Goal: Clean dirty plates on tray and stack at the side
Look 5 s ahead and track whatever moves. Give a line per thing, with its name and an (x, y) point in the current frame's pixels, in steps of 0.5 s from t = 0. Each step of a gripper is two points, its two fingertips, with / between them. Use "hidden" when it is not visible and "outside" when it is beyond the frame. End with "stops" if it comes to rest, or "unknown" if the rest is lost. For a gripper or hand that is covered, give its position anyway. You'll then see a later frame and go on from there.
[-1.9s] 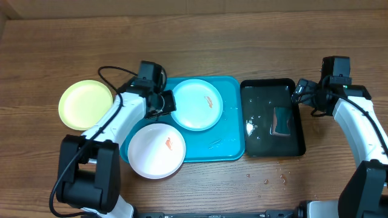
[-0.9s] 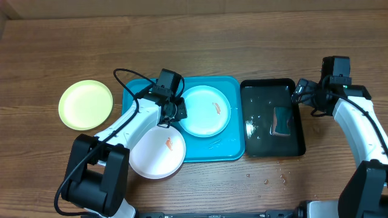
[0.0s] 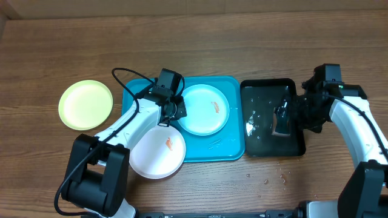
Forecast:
green sponge: (281, 121) (281, 121) (281, 121) (281, 122) (280, 122) (280, 122) (279, 117) (277, 109) (277, 111) (276, 116) (272, 108)
robot's right gripper: (276, 113)/(300, 123) (265, 121)/(288, 123) (270, 121)/(290, 123) (272, 122)/(290, 124) (276, 121)/(286, 123) (280, 123)/(280, 123) (275, 119)/(275, 119) (276, 109)/(276, 109) (277, 112)/(277, 112) (276, 118)/(276, 118) (278, 110)/(278, 110)

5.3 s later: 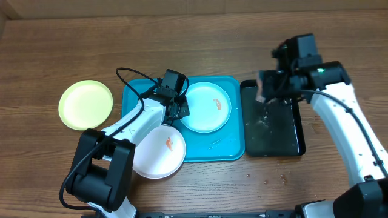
green sponge: (265, 87) (217, 97) (219, 103) (214, 107) (210, 112) (207, 101) (255, 103) (273, 112) (272, 115) stops
robot's right gripper: (263, 88)/(263, 88) (221, 96)/(221, 96) (222, 100)/(222, 100) (223, 103)/(223, 103) (211, 113)/(211, 113) (200, 107)/(200, 107) (256, 104)/(257, 104) (271, 113)/(274, 113) (263, 102)/(285, 103) (298, 89)/(326, 99) (303, 81)/(330, 93)

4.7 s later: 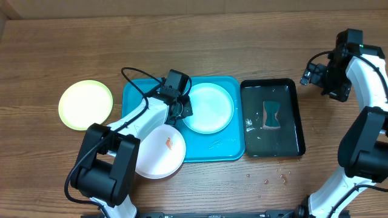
light blue plate: (208, 108) (203, 99) (219, 89) (248, 99) (273, 90) (270, 94) (249, 92) (190, 82) (109, 91) (81, 106) (84, 106)
robot's left gripper: (182, 111)/(182, 111) (176, 101)/(176, 101) (188, 84)/(188, 84) (222, 92)/(222, 92) (253, 84)/(253, 84) (254, 84)/(254, 84) (233, 91)/(233, 91) (162, 82)/(163, 82) (76, 112)/(76, 112) (56, 120)/(56, 120) (58, 131)/(71, 106)

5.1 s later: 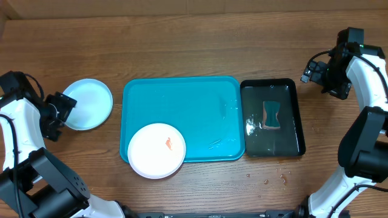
white plate with orange stain: (156, 151) (156, 151) (156, 151) (156, 151) (156, 151) (156, 151) (156, 151) (156, 151) (159, 149) (169, 140) (181, 125)
robot's left gripper: (64, 131)/(76, 107) (94, 131)/(105, 118) (120, 143)/(138, 134) (127, 165)/(145, 156) (130, 171)/(139, 166) (131, 173)/(137, 170) (131, 173)/(137, 169) (132, 173)/(136, 170) (135, 173)/(135, 173) (142, 140)/(142, 140) (159, 125)/(159, 125)

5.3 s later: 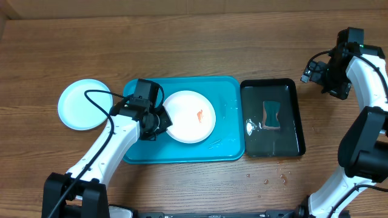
white plate with orange stain: (189, 117) (190, 116) (190, 116) (191, 112) (193, 110) (195, 112) stops
robot's left gripper: (163, 126)/(163, 126) (163, 123)/(163, 123) (159, 122)/(168, 119) (163, 117)/(165, 116) (166, 116)/(168, 115) (169, 118)/(169, 118) stops
robot's right gripper: (303, 81)/(330, 93) (303, 81)/(330, 93) (303, 81)/(330, 93) (303, 81)/(330, 93) (303, 81)/(330, 93) (303, 81)/(330, 93) (291, 89)/(314, 102) (278, 108)/(297, 115) (264, 118)/(277, 118) (265, 115)/(277, 116) (271, 117)/(273, 117)

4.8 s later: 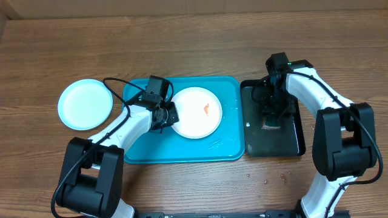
robot's right gripper: (267, 116)/(276, 116) (272, 117)/(272, 117) (273, 116)/(274, 116) (274, 122)/(274, 122) (274, 122)/(274, 122) (274, 122)/(274, 122) (274, 122)/(274, 122) (273, 121)/(274, 121) (273, 121)/(274, 121) (274, 115)/(274, 115) (273, 116)/(273, 116)

